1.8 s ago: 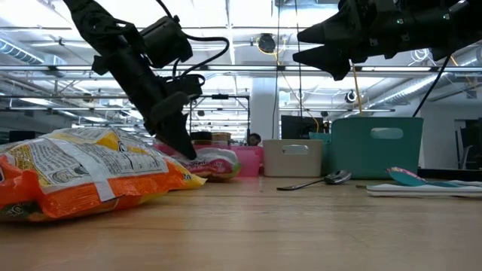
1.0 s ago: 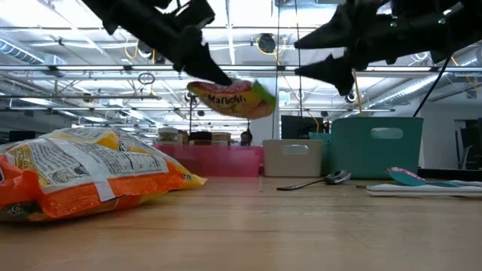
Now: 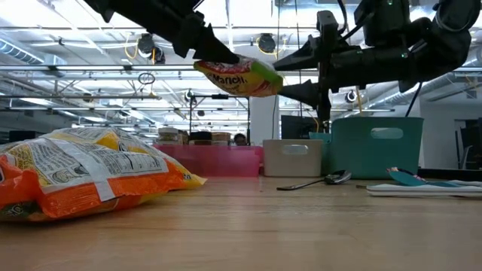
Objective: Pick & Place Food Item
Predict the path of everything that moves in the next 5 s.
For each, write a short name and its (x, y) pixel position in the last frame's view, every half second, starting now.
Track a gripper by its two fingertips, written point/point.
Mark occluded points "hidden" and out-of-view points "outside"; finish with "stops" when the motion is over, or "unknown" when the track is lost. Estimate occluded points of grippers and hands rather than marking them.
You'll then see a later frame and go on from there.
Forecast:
pink and green ramen packet: (240, 77) (240, 73) (240, 75) (285, 75) (319, 78) (347, 115) (345, 128) (343, 141) stops
robot's left gripper: (238, 59)/(238, 59) (237, 59)/(237, 59) (233, 62)/(239, 58) (223, 28)/(231, 14) (219, 36)/(225, 24) (218, 38)/(225, 25) (218, 38)/(225, 25) (218, 38)/(225, 25) (218, 40)/(224, 27) (188, 79)/(180, 53) (143, 132)/(137, 111)
robot's right gripper: (274, 69)/(277, 90) (276, 73)/(276, 74) (276, 72)/(276, 72) (285, 36)/(285, 36) (319, 37)/(319, 37) (347, 75)/(347, 75) (352, 100)/(352, 100) (329, 113)/(335, 112) (315, 81)/(326, 89) outside/(313, 17) outside/(310, 15)

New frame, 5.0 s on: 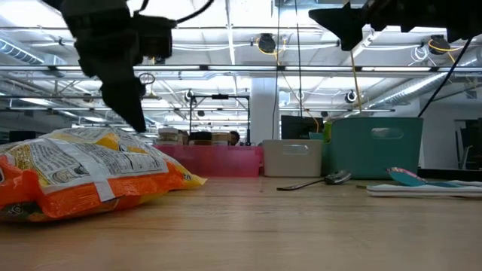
yellow ramen packet: (119, 160) (126, 161) (134, 162) (157, 150) (197, 119) (233, 89) (236, 80) (236, 79) (235, 80) (237, 79) (254, 77)
robot's left gripper: (143, 132)/(137, 111) (135, 161)/(132, 149) (135, 159)/(132, 152) (160, 140)/(158, 136) (198, 103)/(198, 103) (232, 68)/(232, 68) (232, 63)/(232, 63) (232, 62)/(232, 62) (232, 61)/(233, 62) (232, 62)/(232, 62) (232, 58)/(236, 60)
robot's right gripper: outside/(310, 15) outside/(309, 12) outside/(309, 12) outside/(309, 12) outside/(309, 12) outside/(308, 17) (307, 21)/(307, 41) (281, 44)/(285, 67) (264, 42)/(268, 66) (263, 50)/(265, 60) (265, 53)/(265, 54)

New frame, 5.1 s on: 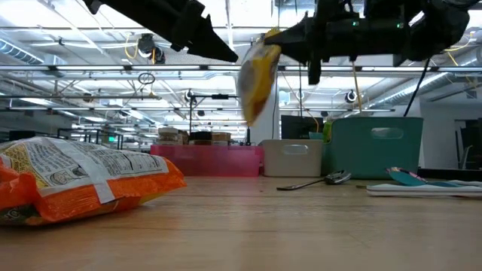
yellow ramen packet: (258, 77) (303, 66) (353, 108) (358, 127) (364, 129) (362, 135) (366, 140) (368, 142) stops
robot's left gripper: (232, 57)/(237, 58) (231, 57)/(237, 57) (230, 58)/(236, 58) (226, 66)/(232, 66) (226, 67)/(232, 67) (227, 70)/(234, 69) (227, 70)/(234, 69) (227, 71)/(230, 63) (173, 92)/(139, 63) (153, 137)/(102, 111) (150, 180)/(111, 165)
robot's right gripper: (267, 47)/(267, 47) (303, 30)/(303, 30) (348, 69)/(348, 69) (359, 89)/(359, 89) (366, 88)/(366, 88) (355, 97)/(355, 97) (352, 100)/(365, 102) (341, 96)/(357, 99) (340, 95)/(355, 99) (339, 94)/(354, 98) (330, 87)/(343, 95)

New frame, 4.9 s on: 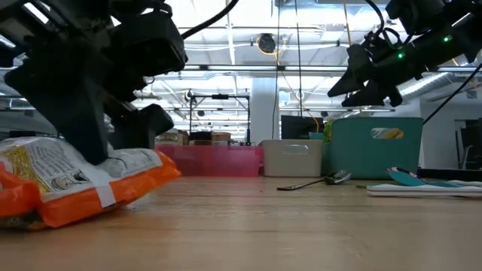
orange ramen packet: (76, 181) (105, 172) (197, 143) (238, 112) (256, 100) (261, 99) (265, 98) (284, 100) (313, 103) (343, 106) (350, 117)
robot's left gripper: (147, 179)/(102, 160) (166, 165)/(156, 160) (225, 107)/(223, 106) (255, 58)/(255, 57) (253, 65)/(253, 64) (252, 67)/(252, 67) (252, 65)/(254, 61) (246, 28)/(248, 11) (243, 44)/(245, 30) (243, 53)/(246, 41) (243, 54)/(246, 40)
robot's right gripper: (332, 89)/(344, 96) (330, 86)/(342, 94) (321, 68)/(330, 81) (310, 55)/(315, 73) (274, 57)/(277, 78) (261, 67)/(264, 82) (263, 72)/(263, 73) (291, 68)/(291, 68) (338, 66)/(338, 66) (355, 78)/(355, 78) (358, 98)/(358, 98)

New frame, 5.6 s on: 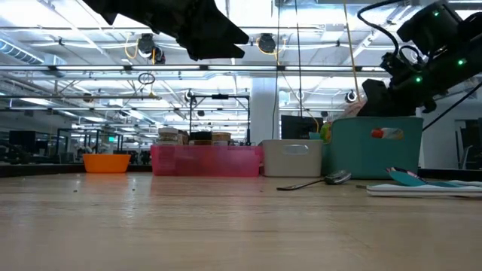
metal spoon: (319, 181) (319, 181) (319, 181) (319, 181) (319, 181) (318, 181) (308, 181) hidden (236, 58) (234, 62) (231, 70)
robot's left gripper: (243, 53)/(246, 40) (242, 61)/(246, 46) (281, 108)/(293, 95) (308, 167)/(327, 167) (305, 183)/(321, 187) (313, 190)/(314, 190) (300, 145)/(301, 145) (262, 46)/(263, 46) (240, 51)/(241, 51) (237, 61)/(237, 61) (233, 71)/(234, 71)
robot's right gripper: (360, 108)/(372, 108) (356, 78)/(370, 87) (350, 28)/(354, 43) (345, 9)/(348, 20) (344, 17)/(350, 25) (344, 16)/(350, 25) (344, 16)/(350, 25) (344, 17)/(349, 26) (332, 22)/(337, 34) (287, 28)/(292, 45) (258, 52)/(267, 67)

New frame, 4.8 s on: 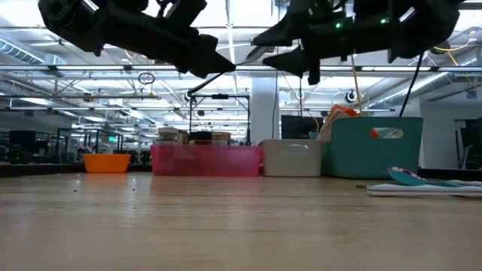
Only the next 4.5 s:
metal spoon: (231, 68) (230, 72) (245, 85) (264, 100) (282, 114) (278, 129) (275, 140) hidden hidden hidden
robot's left gripper: (234, 65)/(235, 65) (233, 71)/(234, 71) (230, 77)/(236, 78) (218, 81)/(226, 76) (219, 97)/(228, 94) (218, 101)/(227, 99) stops
robot's right gripper: (263, 40)/(272, 56) (260, 57)/(264, 64) (260, 61)/(260, 61) (278, 62)/(278, 62) (288, 74)/(288, 74) (286, 109)/(286, 109) (278, 107)/(281, 107) (278, 94)/(283, 88) (302, 50)/(305, 54) (348, 80)/(344, 89)

